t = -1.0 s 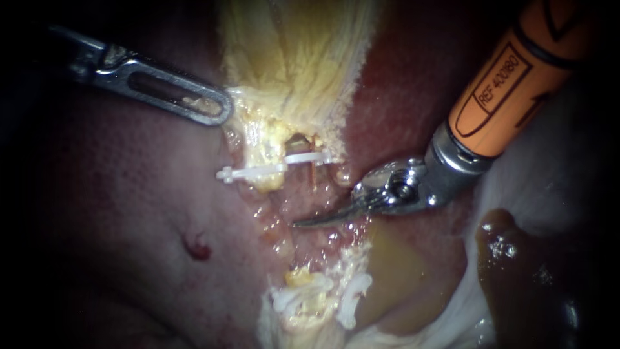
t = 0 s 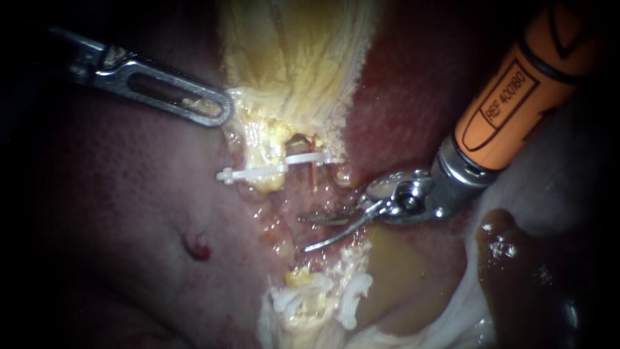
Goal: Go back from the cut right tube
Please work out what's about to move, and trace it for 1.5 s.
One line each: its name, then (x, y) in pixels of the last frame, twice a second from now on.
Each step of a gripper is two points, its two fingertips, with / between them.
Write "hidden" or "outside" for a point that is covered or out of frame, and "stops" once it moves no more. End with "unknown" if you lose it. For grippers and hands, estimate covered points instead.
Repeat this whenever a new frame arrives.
yellow gallbladder with clipped tubes: (293, 80) (293, 80) (293, 80) (306, 91)
left gripper: (232, 108)/(229, 113) (232, 108)/(229, 113) (232, 110)/(230, 115) (271, 136)/(268, 142)
right gripper: (298, 219)/(304, 250) (348, 196)/(350, 251) (393, 164)/(396, 218) (394, 165)/(397, 219)

